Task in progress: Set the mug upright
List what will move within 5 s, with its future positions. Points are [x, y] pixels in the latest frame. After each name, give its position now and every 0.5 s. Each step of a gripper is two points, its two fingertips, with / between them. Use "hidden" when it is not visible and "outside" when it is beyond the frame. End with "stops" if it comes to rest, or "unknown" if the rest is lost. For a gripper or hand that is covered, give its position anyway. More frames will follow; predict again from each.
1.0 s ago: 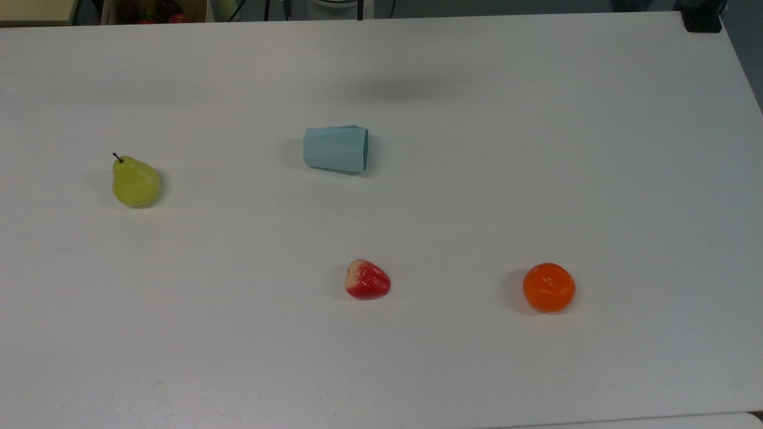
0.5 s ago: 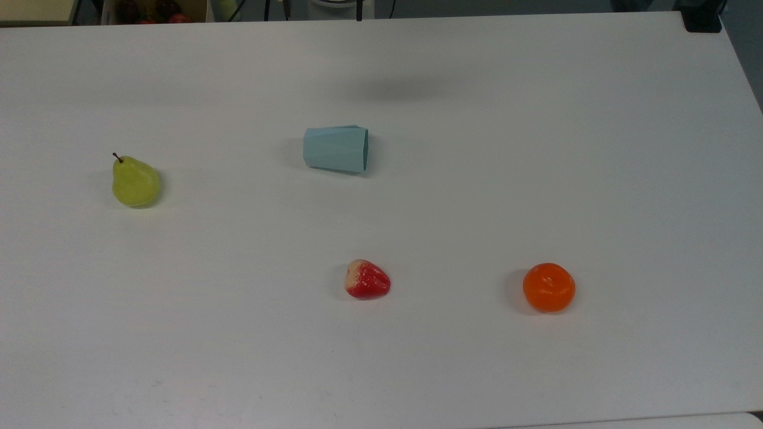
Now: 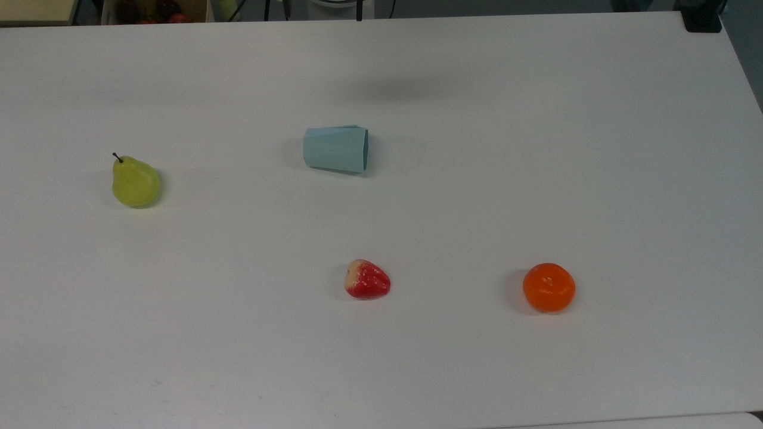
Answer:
light teal faceted mug: [336, 149] [336, 149] [336, 149] [336, 149] [336, 149] [336, 149] [332, 147] [341, 136] [351, 118] [395, 129] [414, 145]
black two-finger gripper: [266, 20]/[359, 19] [305, 30]/[373, 40] [335, 71]/[389, 86] [353, 109]/[392, 126] [344, 125]/[377, 141] [316, 128]/[350, 145] [324, 135]/[331, 140] [327, 126]/[335, 131] [332, 105]/[341, 111] [369, 123]/[378, 127] [390, 151]/[398, 152]

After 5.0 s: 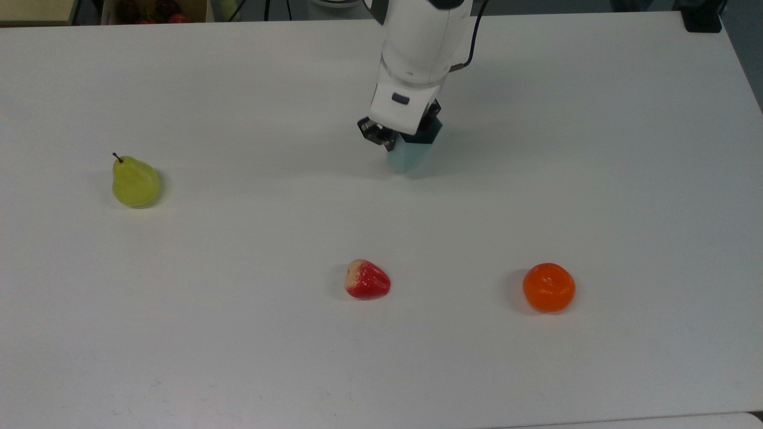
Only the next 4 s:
light teal faceted mug: [414, 144] [427, 152] [435, 156] stops
black two-finger gripper: [389, 150]/[397, 151] [405, 164]/[412, 162] [413, 173]/[423, 168] [396, 160]/[420, 150] [356, 122]/[406, 105] [310, 73]/[379, 57] [269, 29]/[341, 23] [262, 18]/[331, 17] [248, 11]/[322, 13]

